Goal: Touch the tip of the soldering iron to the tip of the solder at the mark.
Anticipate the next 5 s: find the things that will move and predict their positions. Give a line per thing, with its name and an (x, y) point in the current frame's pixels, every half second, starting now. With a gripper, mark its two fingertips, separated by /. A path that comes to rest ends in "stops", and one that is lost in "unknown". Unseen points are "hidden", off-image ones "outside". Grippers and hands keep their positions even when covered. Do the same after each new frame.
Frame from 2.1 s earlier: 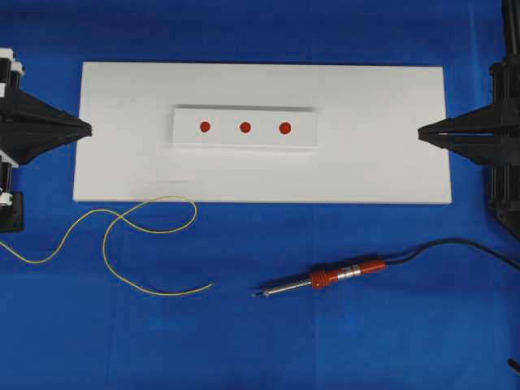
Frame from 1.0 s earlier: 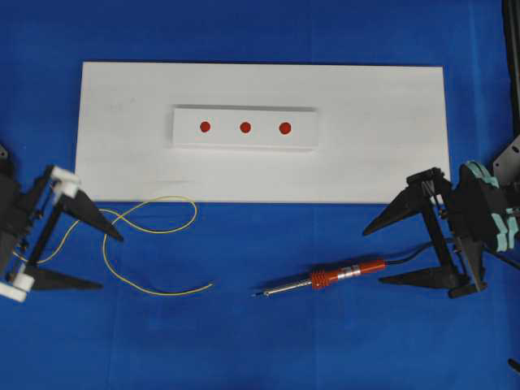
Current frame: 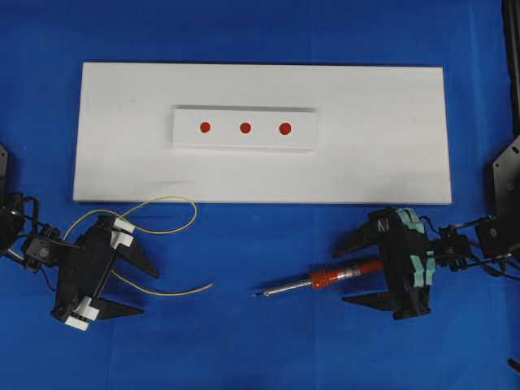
red-handled soldering iron: (326, 278) (324, 274) (327, 270) (331, 264) (337, 239) (333, 185) (331, 123) (330, 122) (328, 121) (320, 120) (304, 121)
yellow solder wire: (120, 244) (120, 244) (120, 245) (118, 244) (113, 233) (113, 208) (118, 186) (115, 187) stops
robot's left gripper: (154, 277)/(135, 317) (146, 292)/(143, 297) (151, 295)/(149, 300) (146, 298)/(144, 303) (141, 267)/(140, 272) (160, 196)/(160, 200) (174, 141)/(175, 146) (168, 143)/(168, 147) (159, 155)/(160, 160) stops
robot's right gripper: (348, 302)/(340, 253) (338, 276)/(337, 269) (337, 278)/(336, 272) (347, 270)/(347, 263) (353, 250)/(353, 243) (345, 190)/(346, 183) (341, 132)/(344, 125) (341, 132)/(343, 125) (339, 131)/(341, 125) (336, 131)/(339, 124) (312, 132)/(314, 126)

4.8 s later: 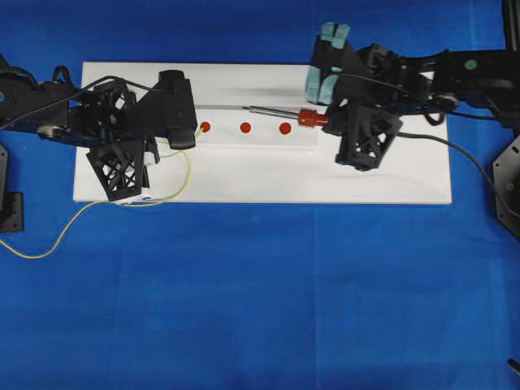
red-handled soldering iron: (313, 119) (289, 126) (274, 130) (274, 131) (274, 132) (274, 132) (274, 132) (274, 132) (274, 132) (274, 132) (308, 126)
yellow solder wire: (113, 189) (113, 189) (113, 189) (113, 189) (113, 189) (114, 189) (115, 189) (114, 189) (112, 188) (103, 188) (102, 188)
robot's left gripper: (160, 158)/(160, 162) (159, 158)/(160, 163) (159, 158)/(160, 163) (158, 159)/(159, 163) (158, 159)/(158, 164) (159, 159)/(160, 163) (160, 159)/(161, 163) (161, 159)/(161, 163) (156, 157)/(157, 161) (134, 152)/(135, 157) (134, 152)/(135, 157)
robot's right gripper: (324, 129)/(326, 123) (292, 137)/(293, 130) (286, 138)/(288, 132) (284, 139)/(286, 133) (284, 139)/(286, 133) (284, 139)/(286, 133) (284, 139)/(286, 133) (284, 139)/(286, 133) (284, 139)/(286, 133) (284, 139)/(286, 133) (323, 133)/(324, 127)

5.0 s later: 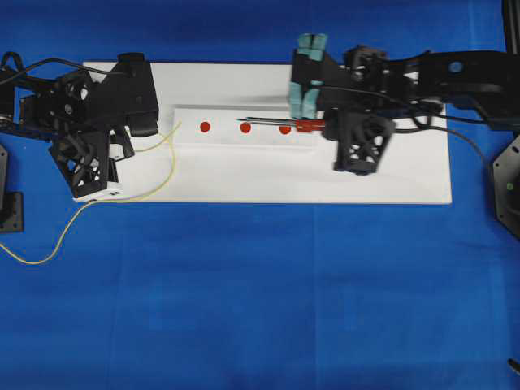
red-handled soldering iron: (310, 126) (326, 128) (326, 128) (328, 128) (329, 129) (320, 132) (318, 132) stops
yellow solder wire: (102, 188) (103, 188) (117, 186) (128, 186) stops
robot's left gripper: (134, 152)/(135, 157) (138, 152)/(138, 156) (186, 151)/(187, 155) (210, 156)/(211, 161) stops
robot's right gripper: (326, 134)/(328, 127) (339, 137)/(341, 130) (339, 135)/(341, 129) (342, 135)/(343, 129) (342, 136)/(344, 130) (332, 139)/(334, 132) (326, 139)/(328, 133) stops

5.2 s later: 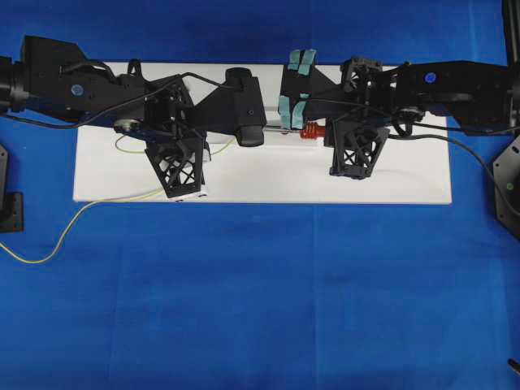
red-handled soldering iron: (314, 132) (314, 132) (315, 131) (323, 130) (360, 127) (368, 128) (370, 130) (371, 131) (369, 133) (364, 134) (357, 135)
yellow solder wire: (128, 186) (124, 184) (120, 183) (114, 184) (114, 184) (125, 185) (139, 187) (143, 187) stops
robot's left gripper: (206, 156)/(207, 161) (206, 156)/(207, 161) (184, 144)/(185, 149) (174, 144)/(174, 149) (174, 144)/(175, 149) (206, 153)/(207, 158) (236, 163)/(237, 168) (244, 165)/(245, 169) (245, 161)/(246, 166) stops
robot's right gripper: (327, 139)/(329, 133) (327, 139)/(329, 133) (326, 139)/(328, 133) (330, 136)/(331, 129) (376, 136)/(378, 130) (382, 136)/(384, 130) (385, 138)/(387, 131) (386, 140)/(388, 133) (383, 142)/(385, 136) (376, 142)/(378, 136) (368, 144)/(370, 137)

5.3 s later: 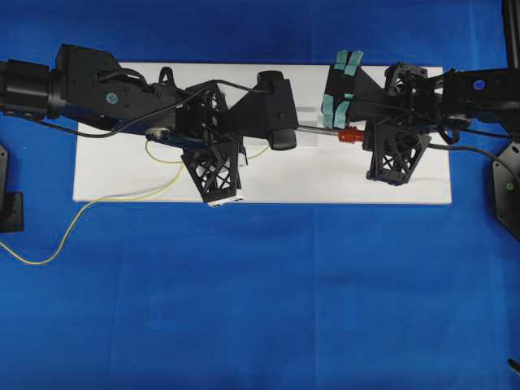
red-handled soldering iron: (353, 136) (352, 138) (352, 137) (352, 136) (353, 136) (353, 136) (353, 136) (353, 136) (353, 136) (361, 132) (394, 132)
yellow solder wire: (145, 186) (145, 184) (145, 184) (145, 184) (145, 184) (145, 184) (145, 184) (144, 183) (127, 183) (116, 185) (113, 186)
robot's left gripper: (246, 160)/(247, 164) (249, 156)/(250, 160) (248, 156)/(249, 161) (248, 156)/(249, 161) (248, 156)/(249, 161) (249, 156)/(249, 161) (249, 157)/(250, 162) (246, 156)/(247, 160) (203, 144)/(204, 149) (182, 149)/(183, 153) (170, 150)/(171, 154)
robot's right gripper: (366, 144)/(368, 138) (366, 146)/(368, 140) (366, 145)/(368, 138) (366, 145)/(368, 138) (367, 145)/(369, 139) (367, 145)/(369, 139) (367, 145)/(369, 138) (367, 145)/(369, 138) (366, 144)/(368, 138) (377, 140)/(379, 134) (406, 142)/(409, 136)

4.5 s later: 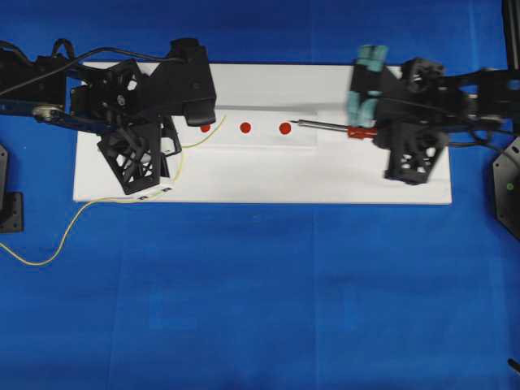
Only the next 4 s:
red-handled soldering iron: (362, 132) (394, 132) (371, 186) (344, 243) (326, 279) stops
yellow solder wire: (116, 185) (113, 186) (111, 217) (115, 235) (118, 247) stops
robot's left gripper: (182, 149)/(183, 153) (170, 150)/(171, 154) (164, 238)/(164, 243) (156, 287)/(155, 291) (165, 289)/(164, 293) (171, 275)/(162, 311) (151, 265)/(138, 307) (151, 208)/(140, 253) (121, 151)/(115, 197)
robot's right gripper: (377, 140)/(379, 134) (406, 142)/(409, 136) (383, 199)/(384, 192) (351, 269)/(350, 261) (341, 283)/(340, 277) (336, 306)/(331, 261) (346, 295)/(338, 238) (363, 208)/(363, 149) (399, 163)/(405, 103)

